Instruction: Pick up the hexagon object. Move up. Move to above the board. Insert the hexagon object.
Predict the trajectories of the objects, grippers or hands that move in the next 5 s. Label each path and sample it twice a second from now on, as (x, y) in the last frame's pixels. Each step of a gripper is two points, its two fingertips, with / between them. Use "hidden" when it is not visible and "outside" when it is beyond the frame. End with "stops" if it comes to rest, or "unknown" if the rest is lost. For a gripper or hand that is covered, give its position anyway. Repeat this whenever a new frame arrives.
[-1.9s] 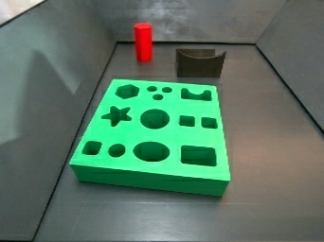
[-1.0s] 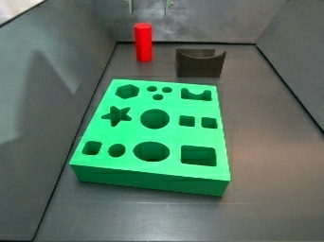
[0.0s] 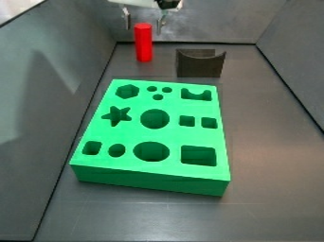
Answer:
red hexagonal peg: (144, 42) (143, 42) (142, 42) (142, 32) (142, 22) (141, 12) hidden hidden hidden hidden hidden
gripper: (158, 35)/(132, 30) (150, 42)/(139, 40) (150, 42)/(139, 40) (150, 42)/(138, 40) (150, 27)/(138, 26) (150, 11)/(137, 9) outside outside outside outside outside

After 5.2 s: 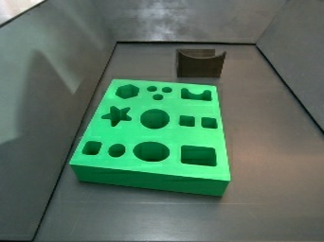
red hexagonal peg: hidden hidden (148, 0) (147, 0) (147, 10) (147, 27) (138, 43) (128, 53) (127, 58) (125, 64) (124, 66)
gripper: outside outside outside outside (163, 8)/(139, 5) (161, 28)/(139, 25) (151, 43)/(131, 40) (141, 54)/(121, 51) (140, 60)/(121, 57) (137, 65)/(118, 63) (136, 66)/(117, 64)

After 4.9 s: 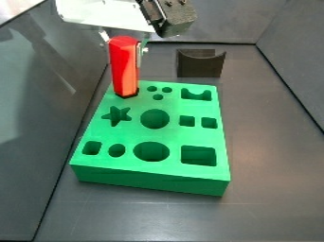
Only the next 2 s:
red hexagonal peg: (124, 66) (124, 68) (124, 68) (126, 79) (128, 90)
gripper: (136, 66)/(117, 63) (136, 68)/(118, 66) (136, 69)/(117, 66) (138, 74)/(119, 72) (139, 90)/(122, 88)

